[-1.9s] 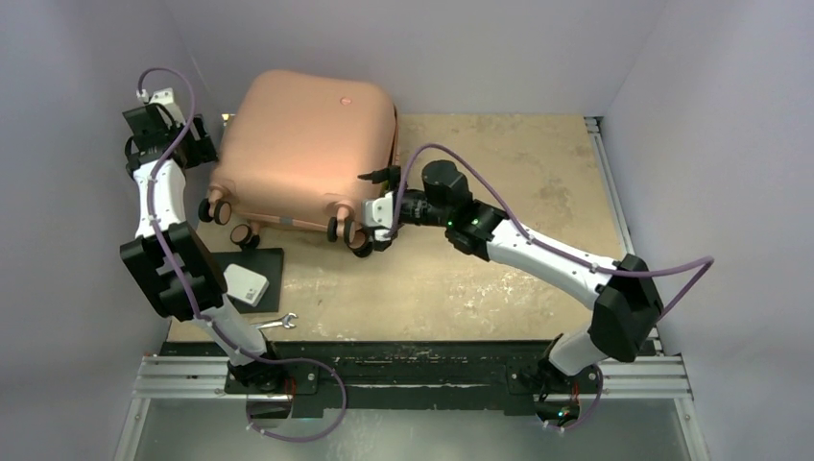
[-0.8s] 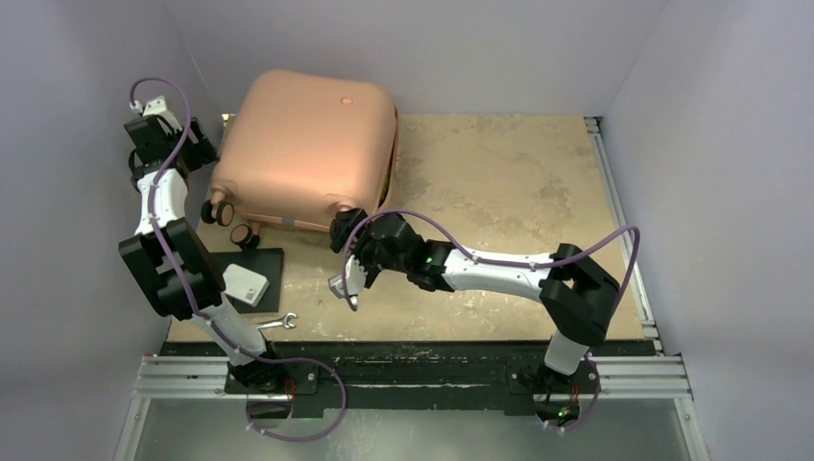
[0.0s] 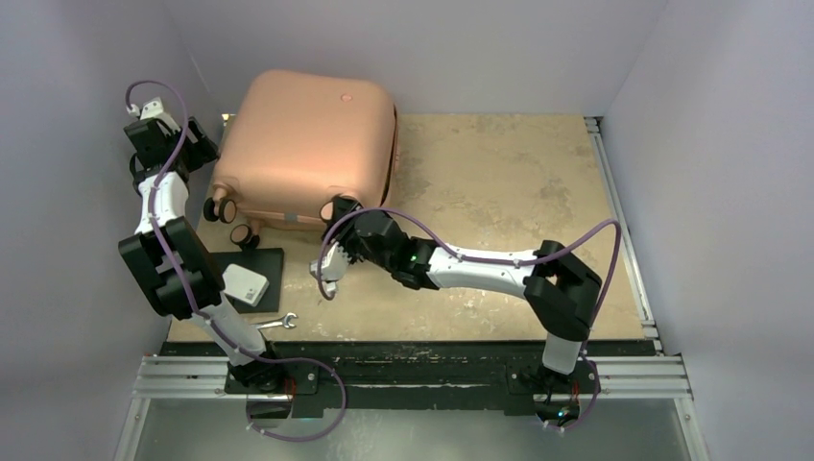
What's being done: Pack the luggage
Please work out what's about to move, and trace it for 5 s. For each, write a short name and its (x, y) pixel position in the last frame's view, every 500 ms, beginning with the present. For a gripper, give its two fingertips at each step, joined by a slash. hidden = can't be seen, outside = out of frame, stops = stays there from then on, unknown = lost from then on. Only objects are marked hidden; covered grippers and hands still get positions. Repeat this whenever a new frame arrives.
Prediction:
pink hard-shell suitcase: (307, 152) (305, 146) (308, 144) (312, 146) (308, 149) (309, 150) (311, 149) (317, 150) (317, 150) (317, 150) (324, 151)
robot's left gripper: (191, 161)/(219, 149) (185, 164)/(213, 150) (204, 192)/(233, 181) (199, 192)/(229, 181) (197, 194)/(226, 183) (197, 193)/(226, 181) (199, 193)/(228, 180) (202, 193)/(235, 179) (198, 148)/(232, 136) (214, 163)/(244, 151) (225, 159)/(255, 148)
robot's right gripper: (344, 210)/(335, 198) (338, 195)/(328, 181) (363, 169)/(357, 154) (363, 191)/(357, 177) (354, 212)/(347, 198) (353, 208)/(346, 194) (357, 201)/(351, 187) (356, 232)/(346, 200) (385, 210)/(387, 164) (420, 201)/(434, 161) (437, 181)/(461, 146)

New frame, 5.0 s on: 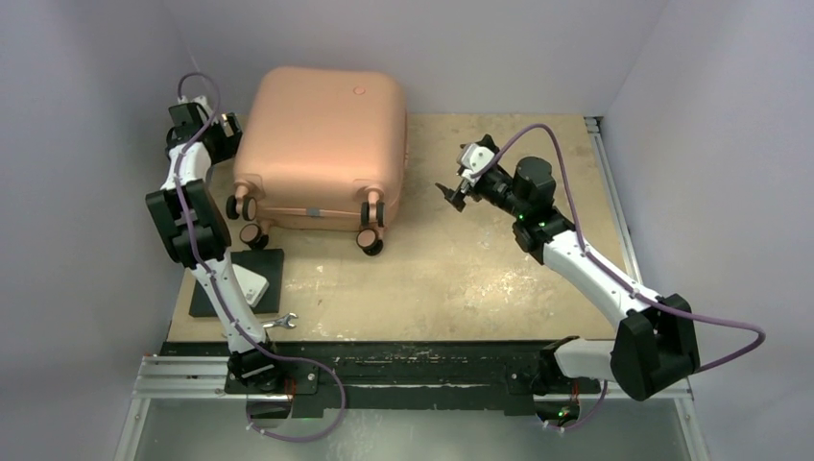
pink hard-shell suitcase: (320, 150) (365, 154) (410, 160) (419, 162) (430, 163) (443, 163) (452, 163) stops
robot's left gripper: (224, 160)/(254, 149) (269, 156)/(298, 150) (307, 171)/(335, 170) (315, 198)/(342, 197) (336, 221)/(362, 227) (323, 186)/(350, 192) (307, 137)/(334, 135) (328, 143)/(348, 133) (337, 147)/(355, 135) (341, 150)/(359, 139) (340, 160)/(358, 152)
robot's right gripper: (437, 182)/(460, 147) (468, 156)/(502, 132) (533, 132)/(575, 125) (572, 134)/(615, 132) (570, 144)/(611, 138) (568, 190)/(605, 175) (553, 232)/(585, 218) (565, 239)/(585, 235) (548, 229)/(558, 228) (546, 191)/(560, 193) (520, 174)/(533, 174)

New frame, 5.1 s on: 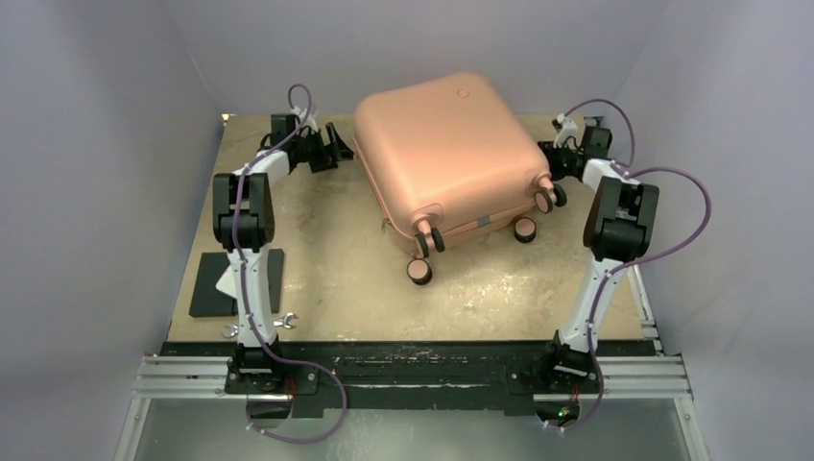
pink hard-shell suitcase: (449, 163) (427, 163) (408, 163) (408, 163) (407, 163) (407, 163) (407, 163) (406, 163) (406, 163) (407, 163) (418, 165)
robot's left gripper: (340, 164)/(357, 157) (327, 200)/(343, 195) (330, 225)/(348, 223) (331, 233)/(350, 231) (308, 223)/(327, 219) (296, 221)/(315, 215) (297, 218)/(315, 213) (297, 215)/(315, 209) stops
robot's right gripper: (516, 173)/(529, 172) (476, 170)/(487, 165) (464, 160)/(475, 157) (495, 179)/(510, 176) (494, 212)/(508, 207) (497, 219)/(511, 215) (494, 221)/(502, 221) (490, 224)/(495, 225) (487, 225)/(490, 226) (488, 227)/(488, 227) (511, 218)/(511, 218)

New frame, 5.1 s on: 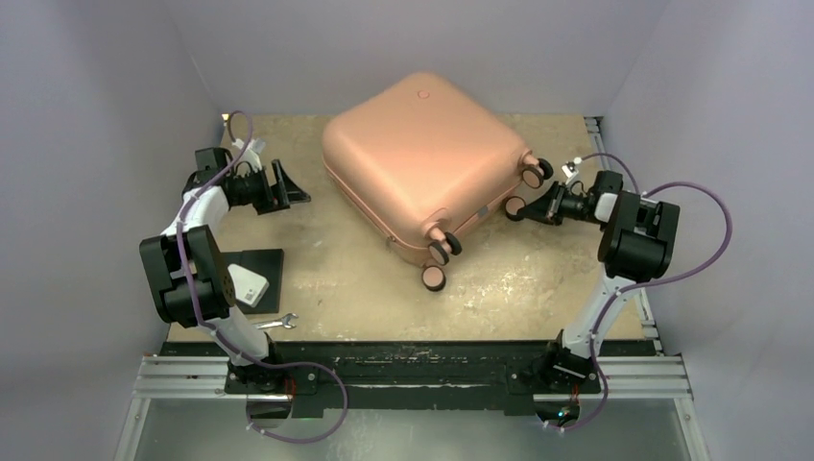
robot's left gripper: (290, 203)/(309, 196) (285, 157)/(303, 147) (314, 155)/(334, 146) (322, 167)/(342, 160) (323, 185)/(341, 182) (327, 218)/(344, 219) (335, 255)/(350, 258) (331, 239)/(349, 246) (289, 193)/(315, 196) (286, 180)/(313, 183) (287, 182)/(315, 183)
robot's right gripper: (520, 211)/(520, 211) (540, 185)/(546, 188) (539, 181)/(550, 181) (516, 183)/(527, 183) (512, 172)/(522, 171) (501, 150)/(510, 148) (487, 142)/(496, 140) (521, 125)/(538, 121) (543, 199)/(557, 187) (522, 252)/(523, 248) (506, 232)/(507, 229)

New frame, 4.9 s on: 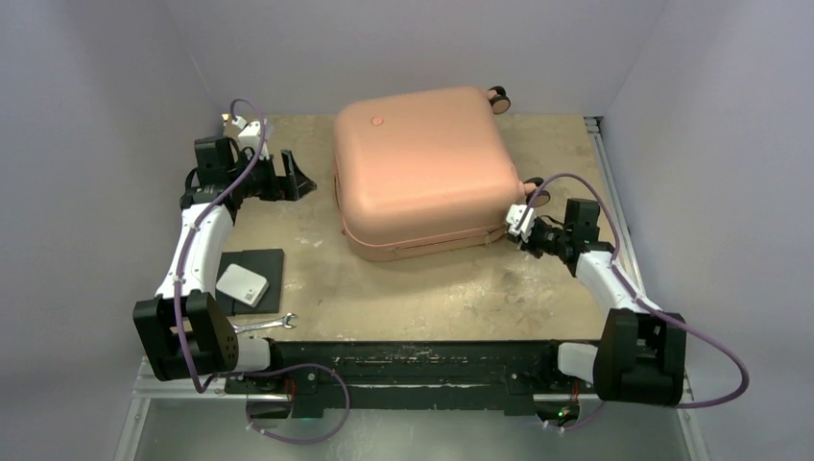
robot's left gripper: (287, 183)/(315, 184) (287, 182)/(314, 184) (287, 184)/(314, 185) (286, 188)/(313, 188) (285, 187)/(312, 187) (282, 187)/(310, 186) (281, 187)/(309, 186) (279, 187)/(307, 186) (282, 181)/(309, 181) (346, 147)/(371, 163) (418, 161)/(438, 187)
robot's right gripper: (506, 236)/(508, 233) (510, 216)/(511, 214) (514, 188)/(515, 187) (521, 187)/(531, 178) (499, 210)/(513, 196) (497, 207)/(512, 195) (497, 204)/(506, 197) (503, 202)/(503, 202) (509, 206)/(509, 206) (515, 200)/(515, 200) (519, 195)/(519, 195)

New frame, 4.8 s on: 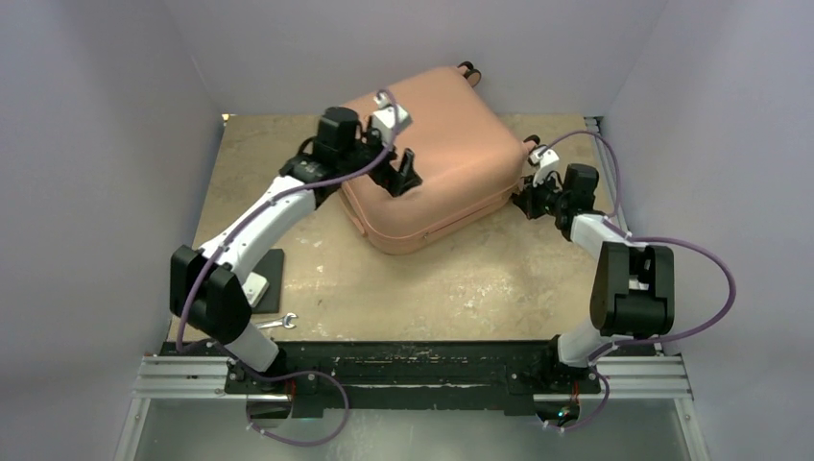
robot's left gripper: (398, 156)/(420, 179) (422, 160)/(441, 185) (426, 157)/(448, 185) (441, 167)/(464, 201) (364, 167)/(394, 193) (321, 222)/(350, 225) (333, 216)/(356, 211) (336, 217)/(357, 209) (339, 212)/(357, 204) (333, 209)/(353, 196) (331, 207)/(351, 194)
robot's right gripper: (516, 199)/(516, 199) (522, 188)/(522, 188) stops

